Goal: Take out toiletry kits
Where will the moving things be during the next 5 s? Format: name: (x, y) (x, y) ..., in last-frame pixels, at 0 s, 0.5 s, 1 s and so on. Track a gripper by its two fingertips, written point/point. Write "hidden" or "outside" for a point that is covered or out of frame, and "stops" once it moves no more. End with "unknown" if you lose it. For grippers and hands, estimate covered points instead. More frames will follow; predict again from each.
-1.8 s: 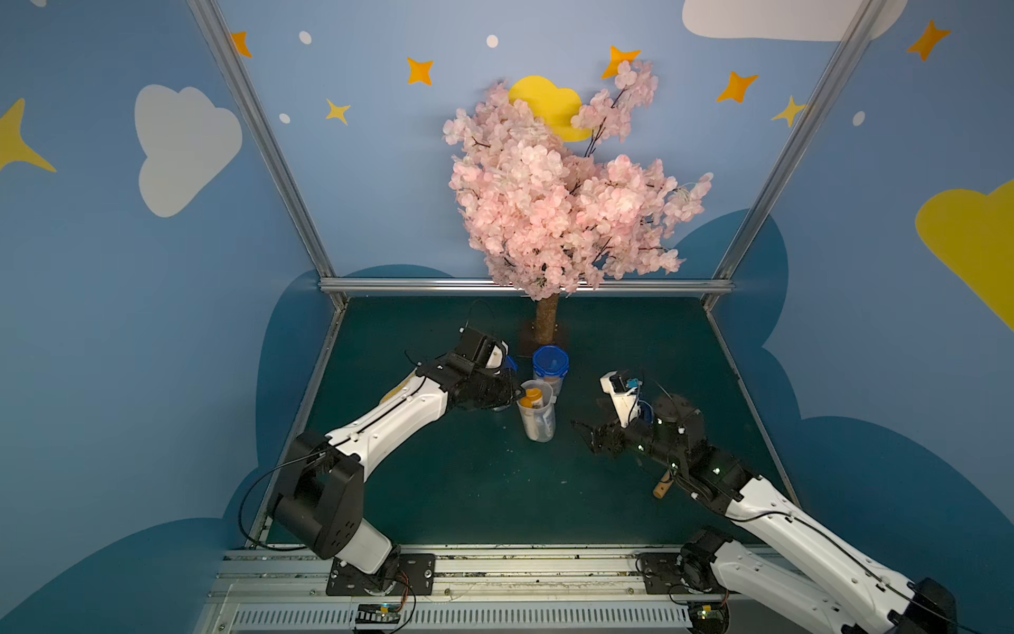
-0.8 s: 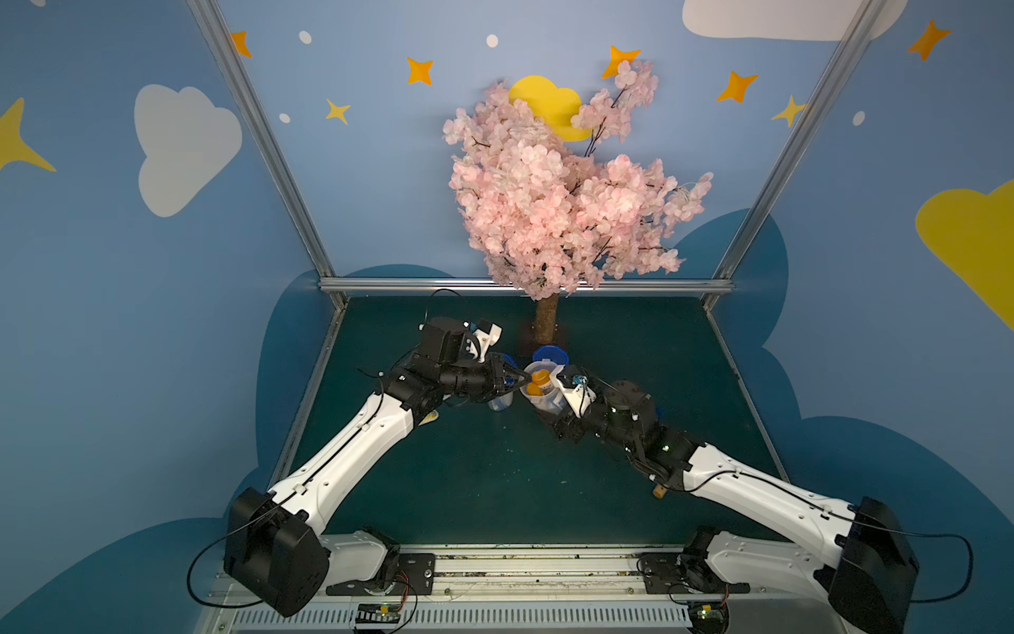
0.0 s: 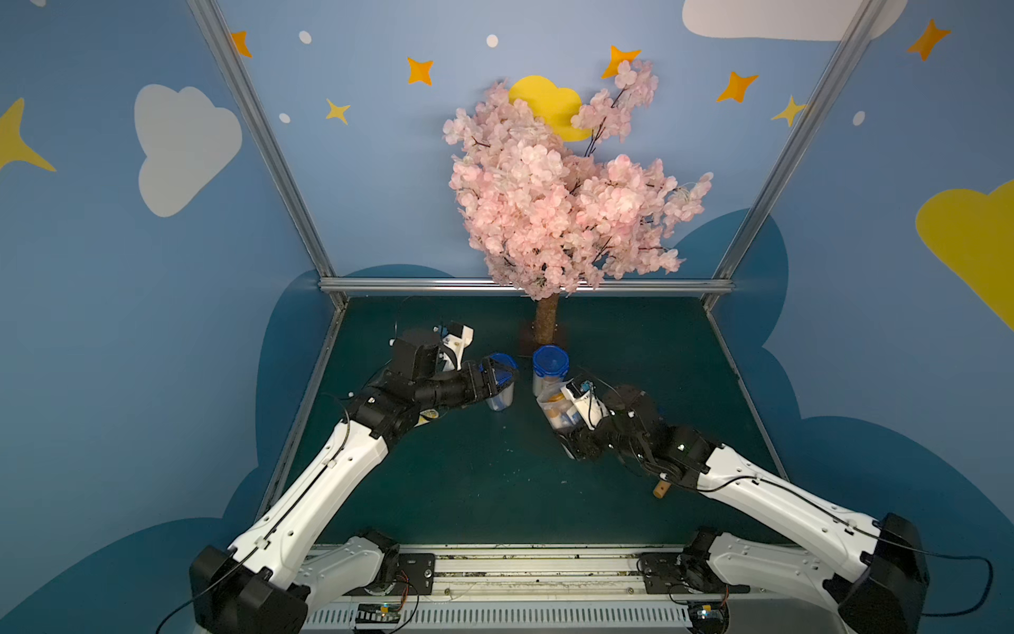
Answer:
clear open plastic cup: (562, 418) (565, 440) (562, 450) (558, 450) (558, 449) (565, 453) (570, 459) (579, 466) (604, 450) (613, 394) (602, 367)
blue and white toothpaste tube: (566, 418) (563, 438) (560, 447) (557, 447) (556, 446) (560, 449) (536, 435) (513, 422) stops
white bottle with orange cap: (564, 417) (567, 441) (565, 452) (561, 452) (561, 451) (567, 454) (560, 447) (553, 440) (557, 436) stops
white bottle with orange cap: (558, 423) (561, 446) (560, 456) (557, 456) (556, 455) (562, 459) (553, 457) stops
right gripper: (556, 437)/(580, 418) (555, 453)/(579, 436) (552, 461)/(576, 445) (555, 466)/(576, 448) (558, 470)/(579, 451) (565, 473)/(587, 454) (570, 478)/(592, 459) (578, 484)/(600, 465) (599, 468)/(623, 452) (603, 412)/(628, 401) (590, 377)/(613, 368)

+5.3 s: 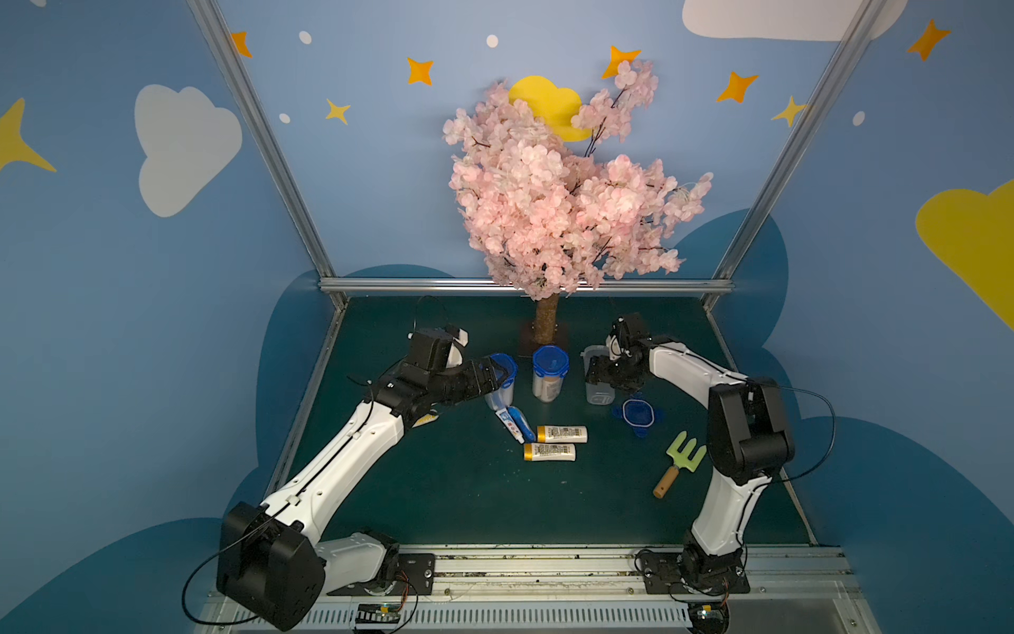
left gripper: (509, 379)/(505, 369) (523, 374)/(522, 365) (537, 370)/(538, 360) (549, 366)/(552, 357) stops
right gripper: (586, 379)/(612, 371) (584, 378)/(602, 368) (583, 378)/(592, 365) (581, 376)/(584, 362) (580, 370)/(583, 359) (579, 364)/(582, 356) (577, 361)/(580, 354) (569, 365)/(570, 355) stops

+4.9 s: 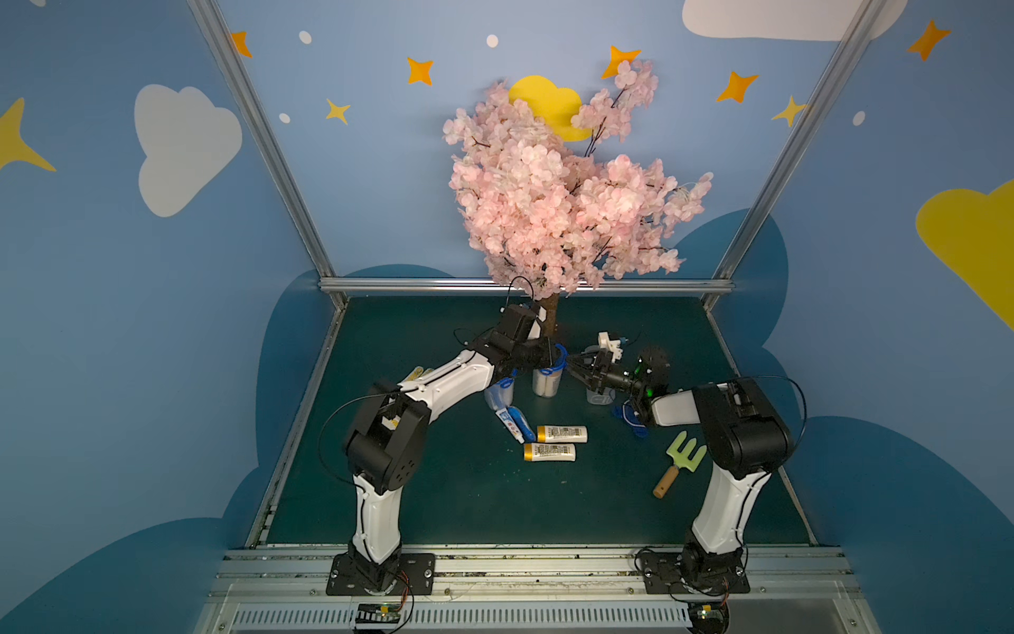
left gripper: (556, 363)/(556, 352) (556, 365)/(555, 352) (556, 365)/(555, 352) (556, 365)/(555, 352) (556, 365)/(555, 352) (556, 366)/(555, 353) (556, 368)/(555, 353) (557, 371)/(556, 356) (558, 376)/(559, 361) (559, 384)/(561, 368) (554, 388)/(556, 372)

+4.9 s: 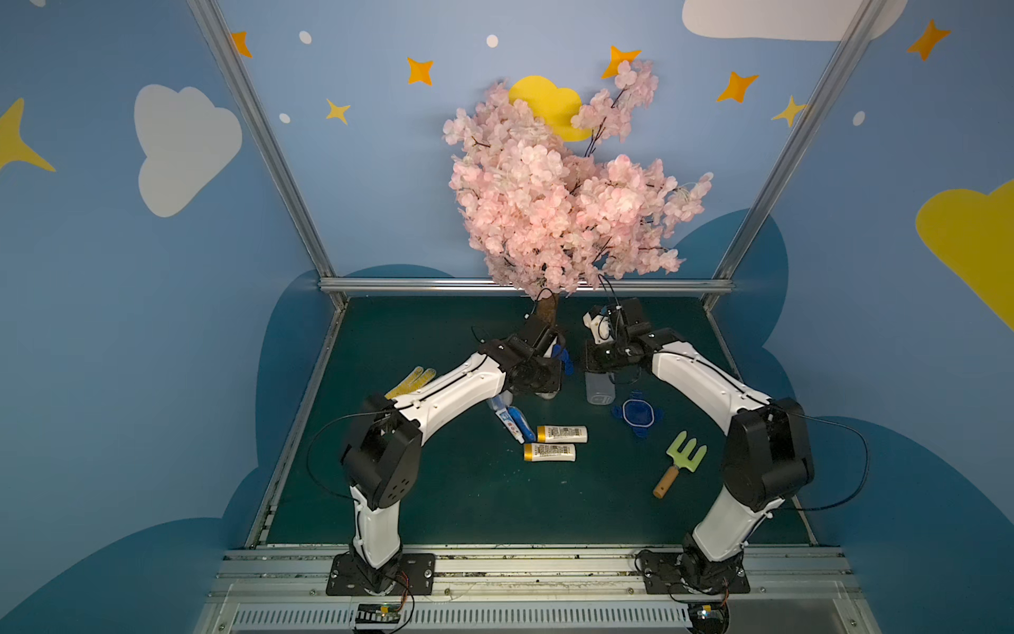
left gripper: (558, 388)/(559, 372) (540, 387)/(543, 371) (544, 383)/(547, 368) (548, 379)/(551, 365) (552, 376)/(555, 363) (553, 376)/(556, 363) (554, 375)/(557, 362) (550, 372)/(551, 359) (546, 369)/(546, 356) (543, 371)/(543, 357) (546, 378)/(548, 363)
right gripper: (581, 369)/(583, 360) (567, 377)/(569, 366) (567, 374)/(569, 363) (567, 370)/(569, 360) (567, 368)/(568, 358) (565, 368)/(567, 357) (564, 368)/(566, 357) (565, 368)/(567, 357) (567, 359)/(570, 349) (572, 351)/(575, 343) (582, 360)/(584, 353)

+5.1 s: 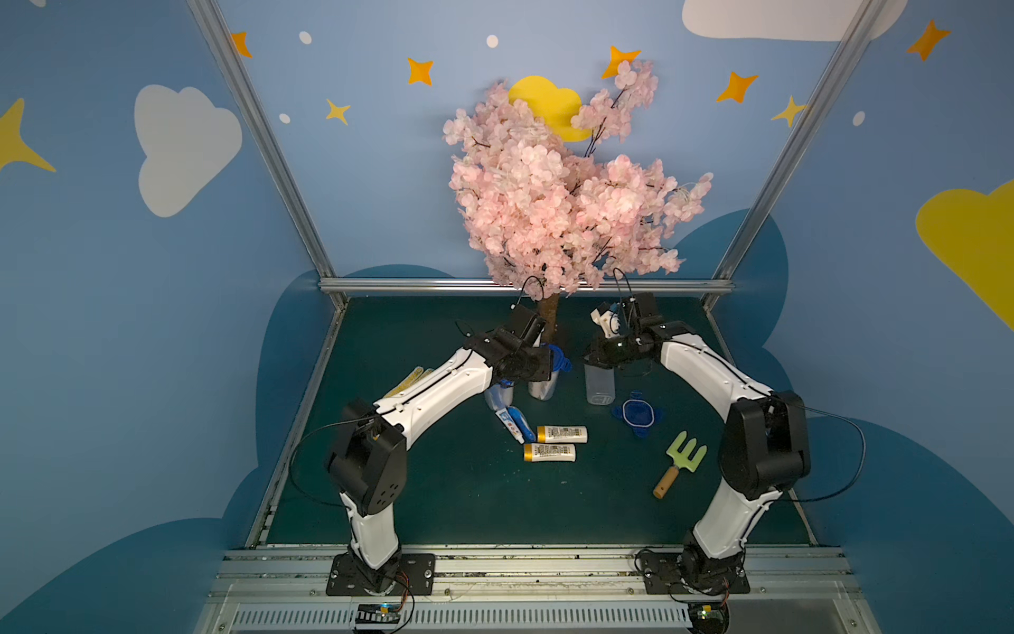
left gripper: (547, 379)/(550, 365) (548, 398)/(553, 380) (524, 391)/(529, 378) (518, 379)/(523, 369) (542, 379)/(545, 366) stops
right gripper: (585, 363)/(586, 355) (578, 366)/(578, 357) (563, 384)/(563, 372) (554, 388)/(556, 376) (566, 374)/(569, 366) (559, 374)/(561, 363) (557, 374)/(559, 362) (556, 374)/(559, 361) (558, 376)/(561, 363) (564, 365)/(567, 354) (568, 349)/(571, 340)

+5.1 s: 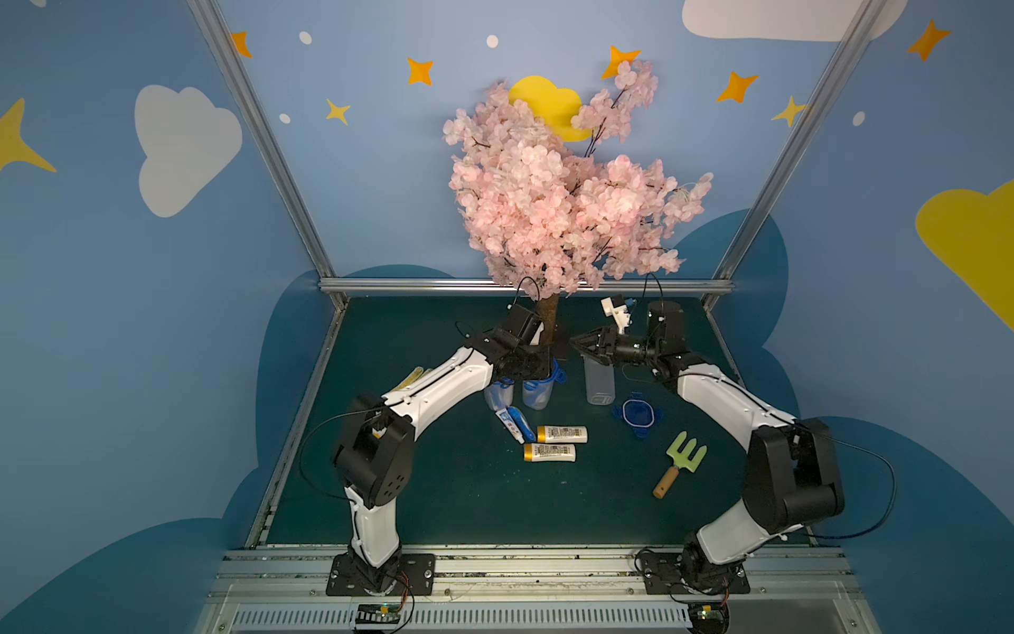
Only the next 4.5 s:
left gripper: (548, 379)/(551, 366) (556, 372)/(561, 361) (518, 387)/(523, 376) (524, 380)/(529, 369) (527, 374)/(533, 364) (531, 371)/(538, 362) (535, 374)/(541, 364) (538, 381)/(543, 370) stops
right gripper: (569, 346)/(572, 338) (567, 372)/(569, 363) (559, 382)/(561, 372) (567, 372)/(569, 363) (554, 376)/(557, 366) (548, 389)/(550, 379) (554, 394)/(555, 383) (561, 378)/(562, 368) stops

